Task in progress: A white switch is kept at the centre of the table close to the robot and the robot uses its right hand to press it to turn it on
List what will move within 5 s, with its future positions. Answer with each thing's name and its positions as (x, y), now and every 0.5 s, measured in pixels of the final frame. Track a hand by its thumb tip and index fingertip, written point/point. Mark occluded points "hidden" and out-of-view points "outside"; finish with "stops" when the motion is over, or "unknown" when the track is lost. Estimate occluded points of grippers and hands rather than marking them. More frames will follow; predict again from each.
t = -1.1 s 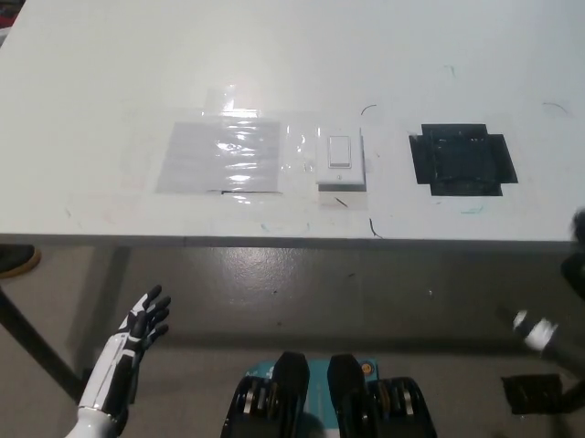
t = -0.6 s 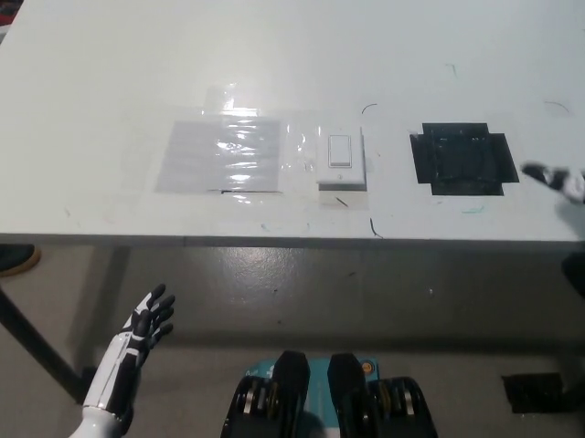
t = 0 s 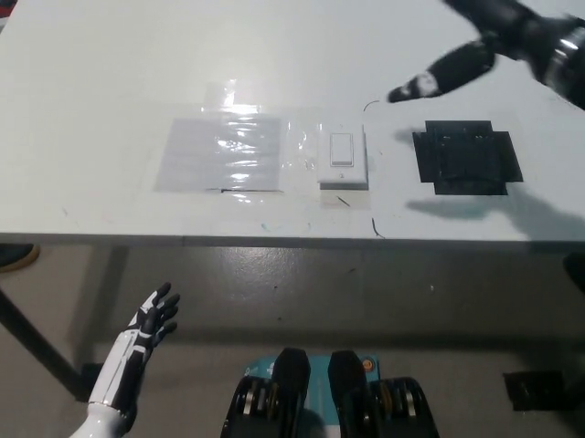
left robot hand: (154, 309)/(168, 285) (162, 309)/(175, 284) (169, 312)/(182, 287) (169, 312)/(183, 287) (166, 309)/(180, 285) (166, 309)/(180, 284) (166, 308)/(180, 283) stops
right robot hand: (388, 99)/(370, 0) (326, 127)/(280, 30) (353, 160)/(307, 85) (346, 168)/(294, 95) (343, 189)/(292, 121) (353, 210)/(303, 145) (361, 223)/(310, 161) (363, 225)/(313, 163) (366, 224)/(316, 163) (364, 196)/(314, 126) (382, 122)/(330, 20)

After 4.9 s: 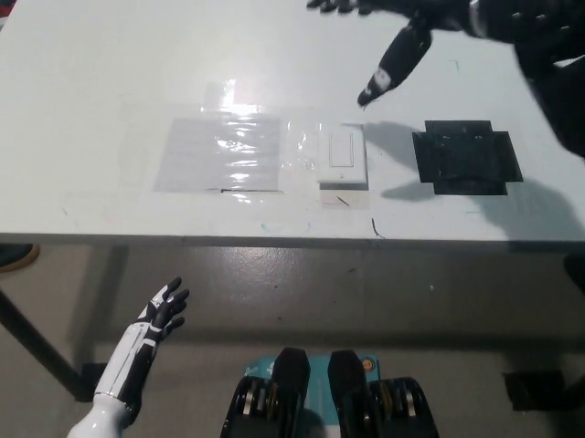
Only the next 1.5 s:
right robot hand: (360, 104)/(307, 5) (471, 193)/(420, 79) (567, 294)/(527, 185) (507, 364)/(525, 260)

